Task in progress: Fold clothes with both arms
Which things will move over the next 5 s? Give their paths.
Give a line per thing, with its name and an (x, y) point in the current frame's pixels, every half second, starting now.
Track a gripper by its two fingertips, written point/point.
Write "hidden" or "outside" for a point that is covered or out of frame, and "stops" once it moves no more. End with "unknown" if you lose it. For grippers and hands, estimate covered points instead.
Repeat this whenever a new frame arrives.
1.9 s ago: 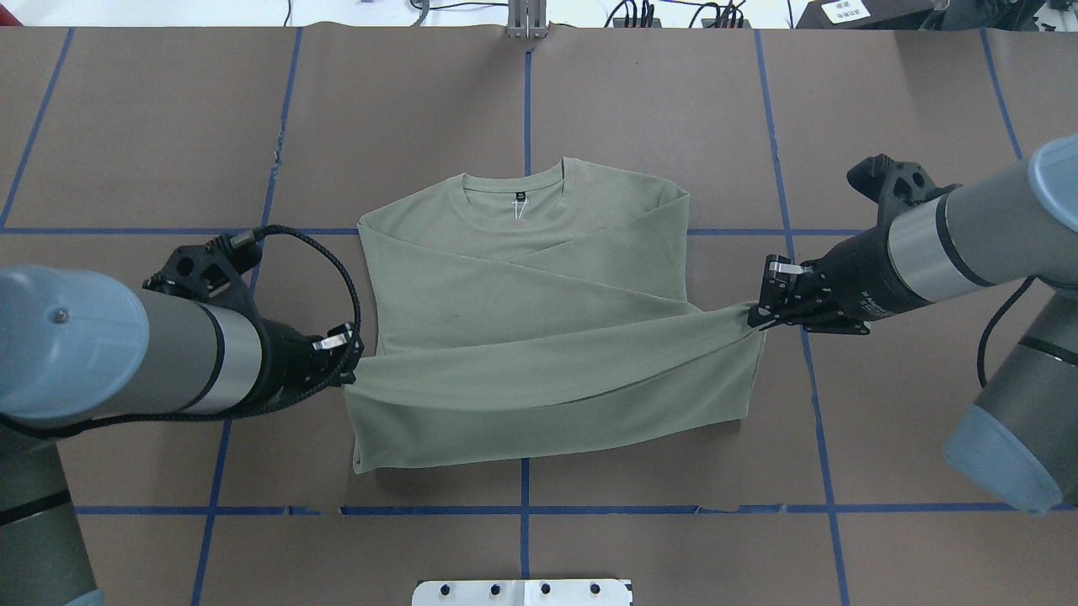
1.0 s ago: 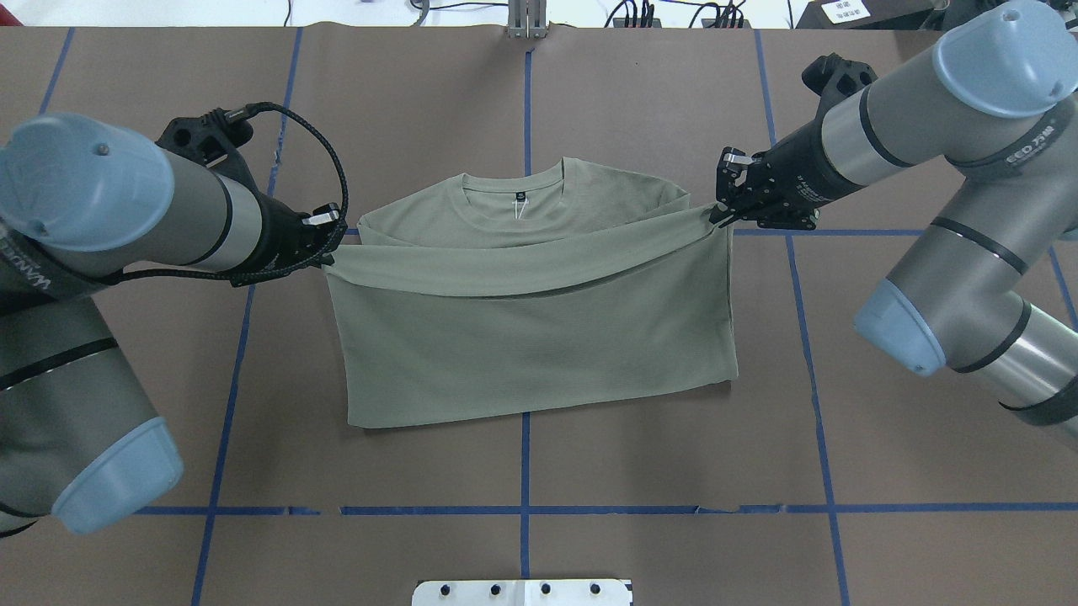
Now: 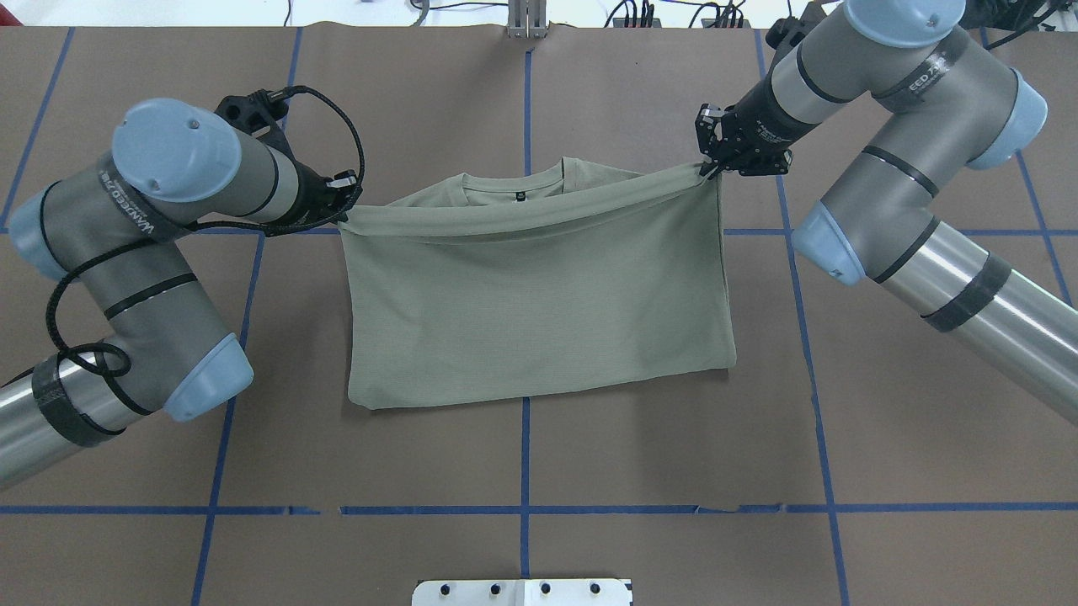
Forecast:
olive green shirt: (537, 286) (537, 282) (537, 281) (537, 282) (537, 283) (537, 283) (537, 283) (537, 283) (537, 283) (537, 283) (558, 297)
robot's left gripper: (339, 215)/(341, 215) (342, 199)/(343, 198) (353, 193)/(355, 192) (351, 193)/(358, 190) (314, 189)/(371, 166) (317, 184)/(377, 160) stops
robot's right gripper: (704, 171)/(706, 172) (690, 161)/(692, 162) (687, 164)/(689, 165) (677, 163)/(695, 172) (663, 157)/(714, 180) (683, 230)/(739, 251) (682, 295)/(739, 310) (677, 314)/(734, 329) (680, 329)/(734, 343) (698, 342)/(707, 344) (729, 363)/(732, 364)

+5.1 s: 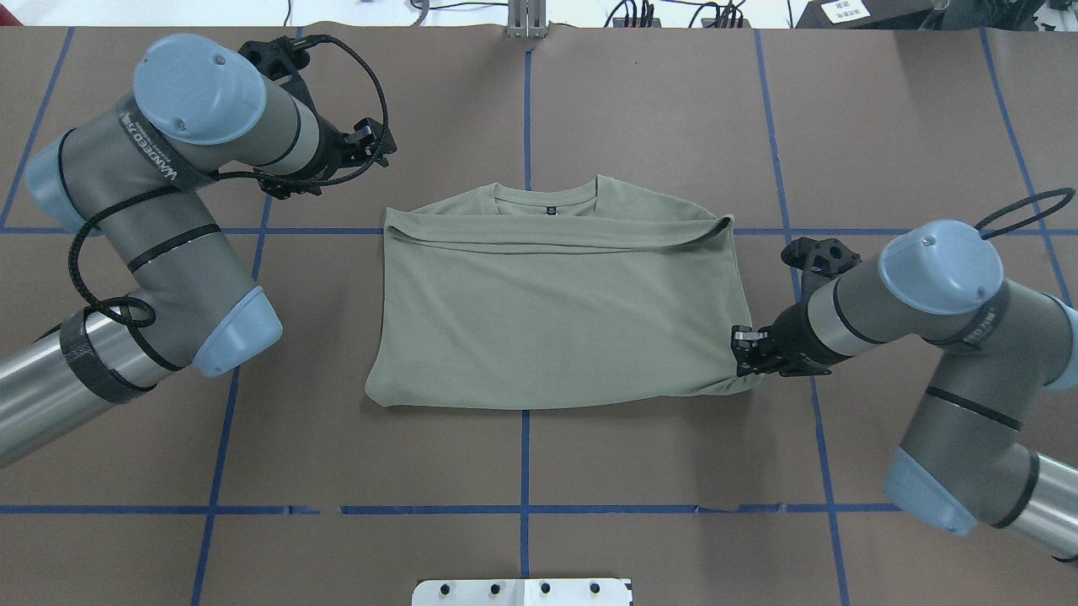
olive green shirt: (563, 300) (626, 354) (668, 408) (676, 424) (677, 426) (677, 426) (677, 426) (677, 426) (678, 426) (678, 425) (660, 414)
robot's left gripper: (320, 186)/(381, 161) (321, 185)/(383, 159) (320, 186)/(381, 161) (324, 192)/(385, 167) (374, 276)/(437, 256) (427, 408)/(486, 378) (440, 436)/(494, 402) (446, 438)/(493, 407) (461, 436)/(494, 414) (476, 425)/(480, 423) (455, 360)/(459, 358)
robot's right gripper: (740, 369)/(743, 369) (795, 446)/(798, 447) (828, 561)/(831, 561) (818, 580)/(847, 586) (758, 441)/(825, 462) (730, 345)/(792, 372) (723, 331)/(785, 358) (721, 328)/(782, 356) (721, 325)/(782, 353) stops

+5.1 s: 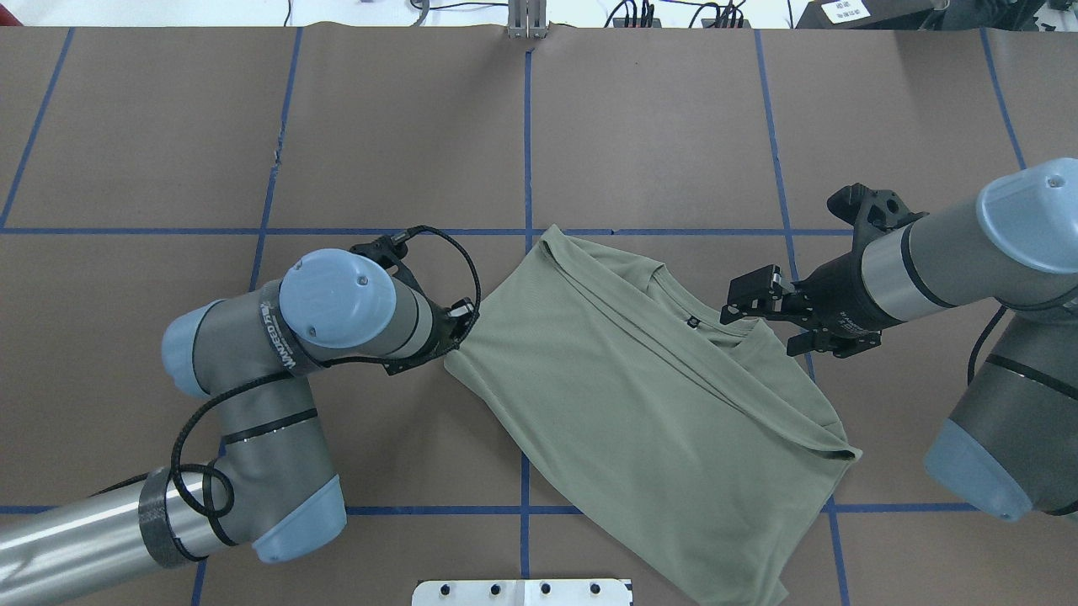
olive green shirt: (653, 411) (607, 383) (578, 352) (544, 306) (529, 268) (522, 246) stops
robot's left gripper: (449, 346)/(453, 344) (426, 277)/(429, 275) (423, 218)/(426, 216) (417, 158)/(420, 156) (437, 100)/(440, 98) (467, 67)/(472, 65) (447, 54)/(484, 35) (396, 79)/(449, 59) (322, 128)/(379, 113) (284, 161)/(344, 147) (283, 167)/(342, 153)
robot's right gripper: (724, 317)/(784, 346) (724, 315)/(784, 344) (724, 315)/(784, 344) (724, 314)/(785, 344) (727, 308)/(787, 338) (730, 306)/(790, 335) (731, 306)/(791, 335) (712, 321)/(773, 346) (631, 331)/(697, 346) (557, 344)/(622, 345) (550, 362)/(613, 356)

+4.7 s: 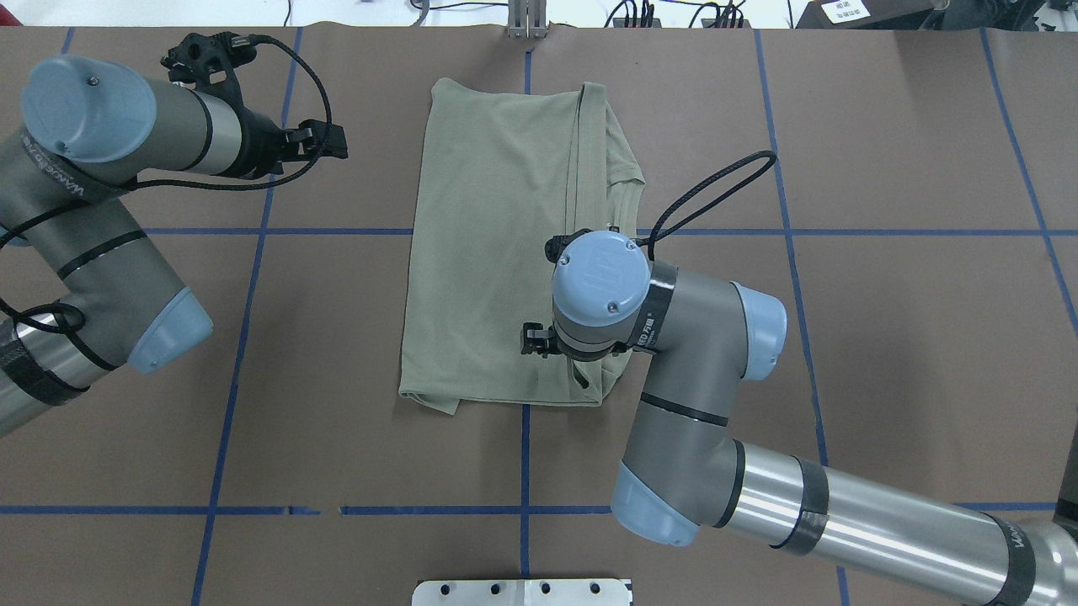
robot's right gripper: (548, 351)/(612, 349) (555, 365)/(617, 359) (564, 369)/(626, 361) (576, 366)/(638, 358) (625, 357)/(688, 346) (679, 328)/(744, 314) (601, 293)/(663, 278) (563, 313)/(615, 299) (554, 315)/(600, 303) (558, 314)/(587, 306) (566, 306)/(589, 300)

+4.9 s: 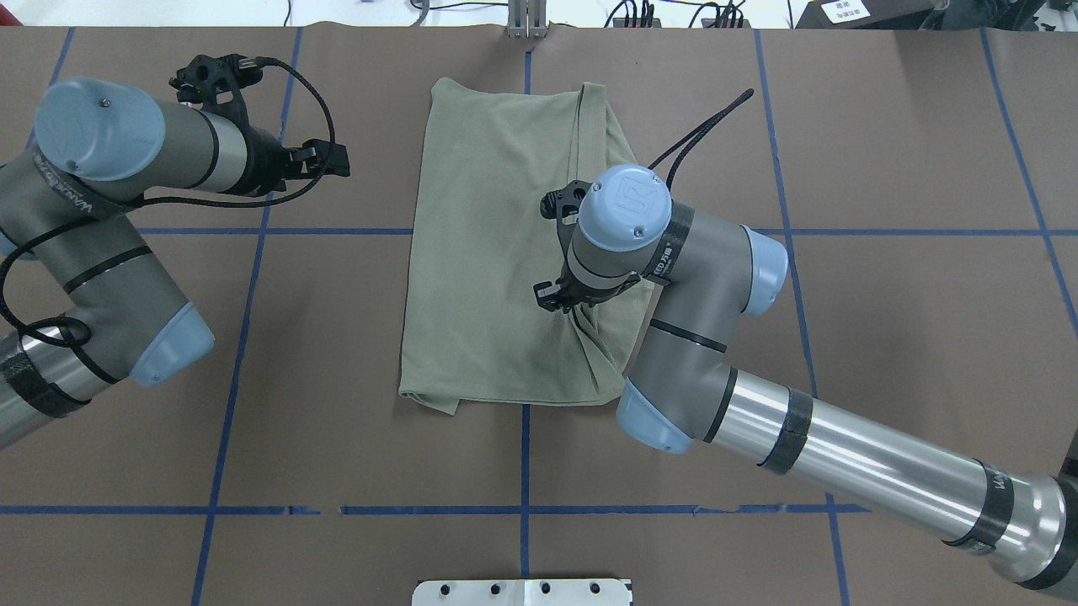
robot's left gripper: (286, 182)/(345, 169) (286, 182)/(345, 169) (285, 182)/(344, 169) (286, 183)/(345, 170) (286, 183)/(345, 170) (287, 182)/(346, 169) (289, 181)/(347, 168) (288, 182)/(346, 169) (291, 179)/(349, 166) (299, 170)/(358, 156) (301, 161)/(362, 147)
robot's right gripper: (565, 307)/(588, 301) (567, 302)/(591, 295) (559, 309)/(583, 302) (563, 314)/(579, 309) (576, 311)/(577, 311) (588, 312)/(589, 312) (645, 325)/(646, 325) (640, 322)/(678, 312) (608, 277)/(667, 264) (587, 221)/(644, 206) (606, 199)/(660, 180)

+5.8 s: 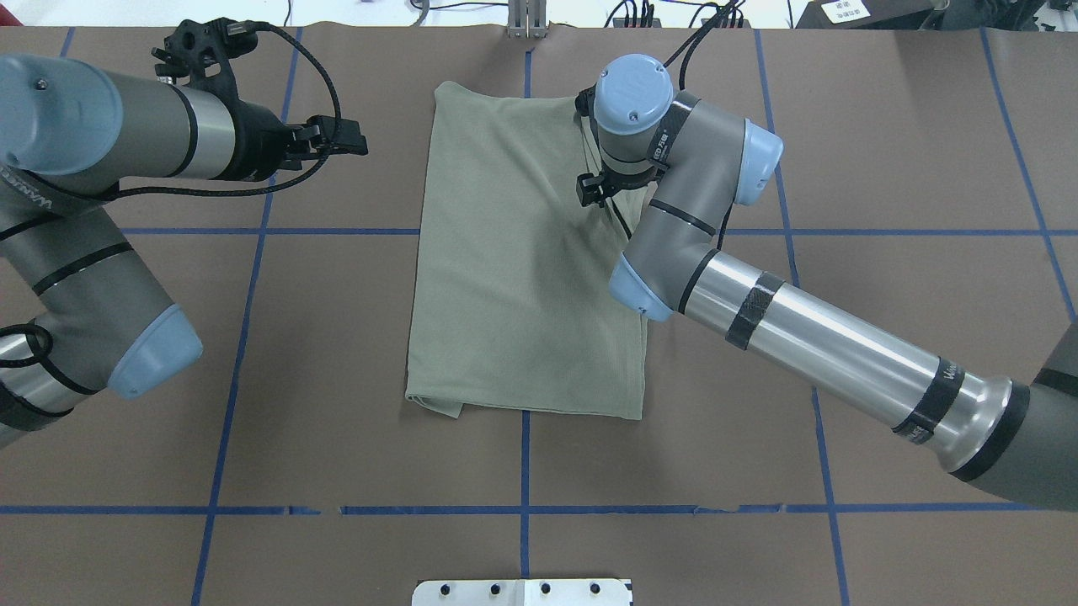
robot's right gripper: (602, 201)/(655, 181) (602, 203)/(655, 184) (625, 190)/(677, 168) (667, 176)/(719, 152) (630, 142)/(684, 120) (580, 120)/(633, 103) (575, 135)/(608, 124) (592, 138)/(600, 135) (586, 143)/(601, 138) (576, 148)/(604, 139) (590, 144)/(606, 138)

